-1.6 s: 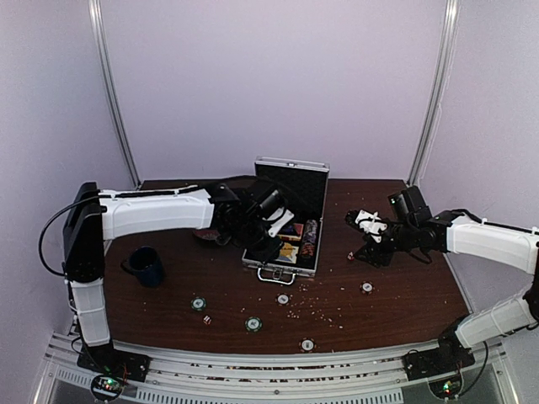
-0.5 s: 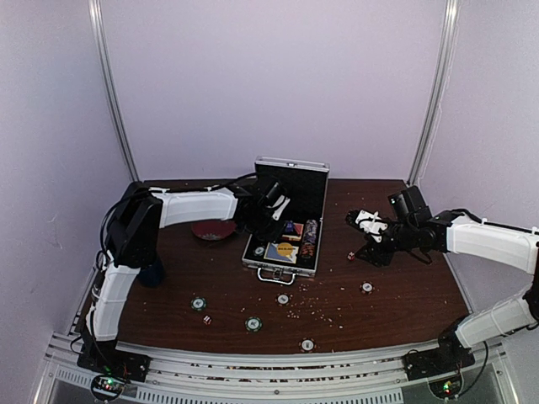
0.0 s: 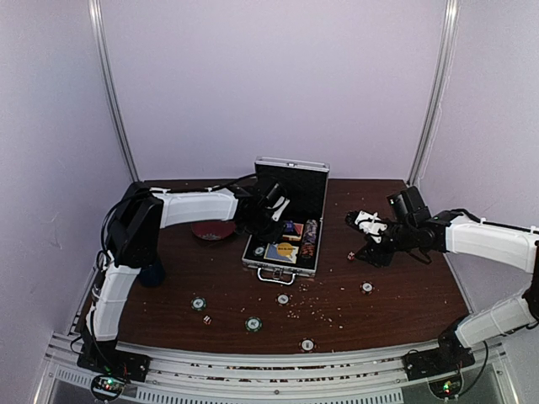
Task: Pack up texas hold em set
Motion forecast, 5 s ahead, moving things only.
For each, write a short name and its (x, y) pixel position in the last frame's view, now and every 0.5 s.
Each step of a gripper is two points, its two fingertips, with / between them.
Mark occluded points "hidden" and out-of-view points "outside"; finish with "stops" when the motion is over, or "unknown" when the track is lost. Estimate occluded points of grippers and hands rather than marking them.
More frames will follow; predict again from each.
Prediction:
red die: (350, 256) (350, 256) (350, 256) (350, 256) (350, 256) (350, 256) (320, 240) (293, 231) (285, 234) hidden hidden
robot's left gripper: (274, 235)/(279, 238) (265, 235)/(273, 239) (247, 209)/(257, 216) (234, 221)/(244, 229) (234, 216)/(243, 224) (234, 216)/(243, 224) (230, 213)/(240, 221) (223, 206)/(233, 214) stops
robot's right gripper: (356, 256)/(365, 239) (356, 256)/(365, 240) (348, 243)/(357, 230) (348, 254)/(357, 242) (349, 258)/(355, 251) (349, 256)/(351, 254) (319, 228)/(321, 224) (290, 235)/(292, 232) (287, 239)/(289, 236) (286, 241)/(288, 237) (283, 243)/(286, 236)

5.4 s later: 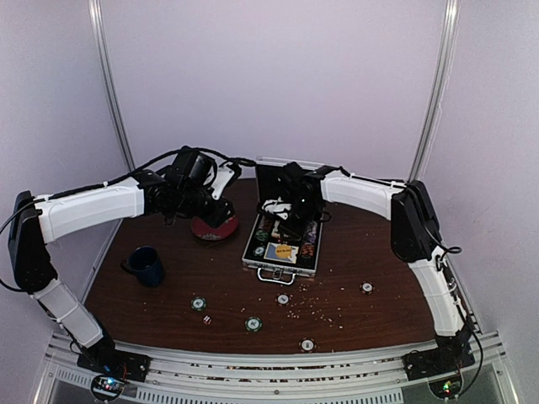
robot's left gripper: (222, 206)/(232, 213) (219, 210)/(230, 217) (209, 279)/(221, 289) (205, 303)/(217, 314) (202, 314)/(210, 322) (205, 317)/(209, 320) (244, 276)/(248, 279) (285, 240)/(289, 242) (289, 238)/(293, 240) (291, 241)/(295, 244) (292, 241)/(296, 244)
robot's right gripper: (285, 239)/(289, 232) (302, 236)/(304, 231) (361, 247)/(365, 241) (357, 243)/(361, 237) (356, 245)/(361, 239) (356, 246)/(360, 239) (356, 247)/(360, 241) (356, 247)/(360, 241) (356, 249)/(360, 242) stops

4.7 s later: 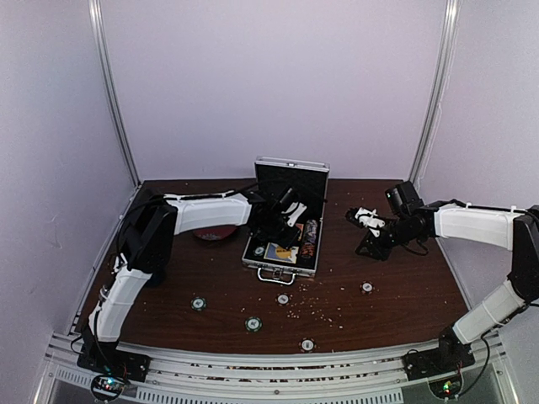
robot's left gripper: (292, 242)/(295, 244) (291, 240)/(297, 244) (290, 238)/(297, 242) (271, 234)/(279, 239) (250, 254)/(259, 260) (246, 262)/(255, 269) (239, 259)/(252, 267) (209, 278)/(224, 291) (238, 297)/(248, 312) (250, 308)/(259, 325) (251, 313)/(259, 331)
robot's right gripper: (357, 252)/(361, 245) (357, 252)/(362, 245) (357, 252)/(362, 245) (352, 243)/(357, 236) (326, 192)/(330, 186) (343, 101)/(320, 119) (361, 111)/(338, 120) (367, 227)/(386, 212) (372, 258)/(384, 240) (371, 261)/(383, 243) (372, 263)/(383, 244)

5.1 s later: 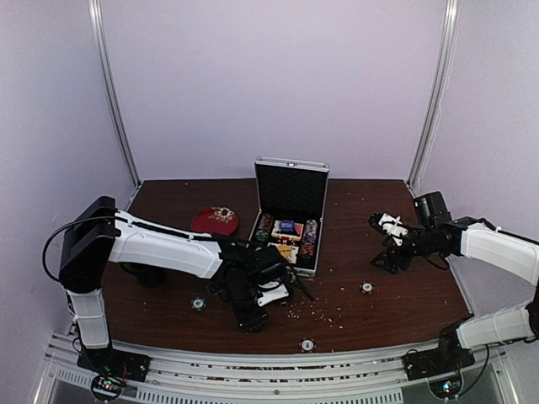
robot's left gripper: (251, 313)/(258, 330) (248, 314)/(255, 330) (250, 315)/(255, 327) (254, 262)/(263, 273) (249, 236)/(259, 244) (254, 230)/(264, 236) (256, 228)/(268, 236) (254, 227)/(270, 237) (248, 233)/(264, 244) (249, 237)/(264, 249) (247, 244)/(260, 257)

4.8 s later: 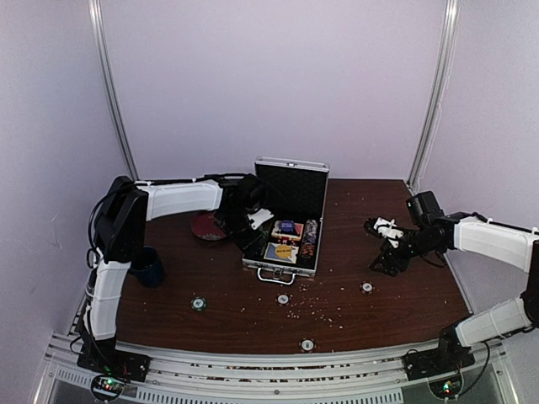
robot's left gripper: (245, 244)/(258, 257) (248, 247)/(259, 259) (248, 241)/(260, 253) (248, 219)/(261, 231) (251, 235)/(264, 248) (255, 238)/(267, 250) (252, 238)/(264, 250) (253, 241)/(264, 253) (253, 236)/(265, 249) (251, 238)/(263, 251) (245, 240)/(258, 253)

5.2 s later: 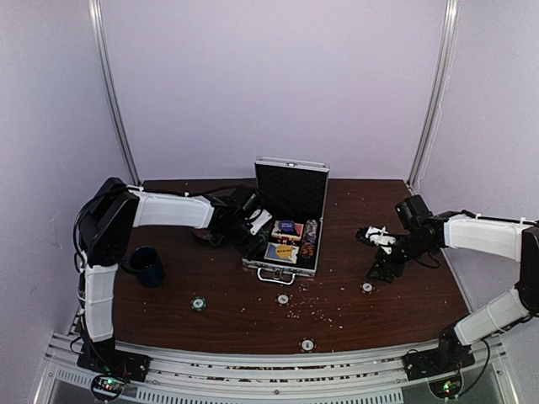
robot's left gripper: (248, 241)/(261, 254) (247, 238)/(260, 251) (245, 229)/(259, 241) (246, 229)/(260, 242) (245, 232)/(258, 246) (244, 224)/(256, 237) (244, 228)/(257, 241) (240, 226)/(253, 239) (206, 249)/(222, 262) (189, 292)/(205, 305) (192, 298)/(205, 309)

